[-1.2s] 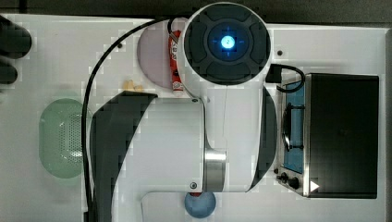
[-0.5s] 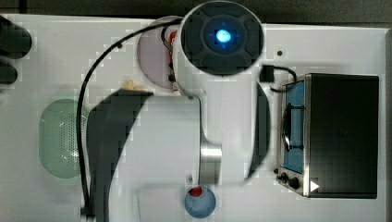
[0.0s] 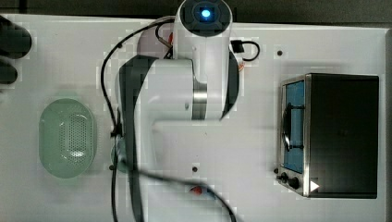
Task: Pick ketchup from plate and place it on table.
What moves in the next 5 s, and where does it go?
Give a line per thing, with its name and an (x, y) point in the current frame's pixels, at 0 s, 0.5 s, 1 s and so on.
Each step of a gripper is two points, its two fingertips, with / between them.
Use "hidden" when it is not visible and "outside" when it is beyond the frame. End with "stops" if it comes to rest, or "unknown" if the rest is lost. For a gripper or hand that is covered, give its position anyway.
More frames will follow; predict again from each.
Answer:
red ketchup bottle: (177, 61) (177, 61) (177, 61) (177, 61) hidden hidden hidden hidden (207, 45) (210, 97) (211, 128)
gripper: (205, 89)/(178, 72) (205, 83)/(178, 74) (201, 56)/(174, 52) (190, 59)/(165, 56) (189, 67)/(166, 65) (184, 60)/(168, 58) (189, 63)/(172, 62) (196, 43)/(174, 38) (222, 63)/(197, 55) (222, 120)/(204, 113) (218, 142)/(199, 134)

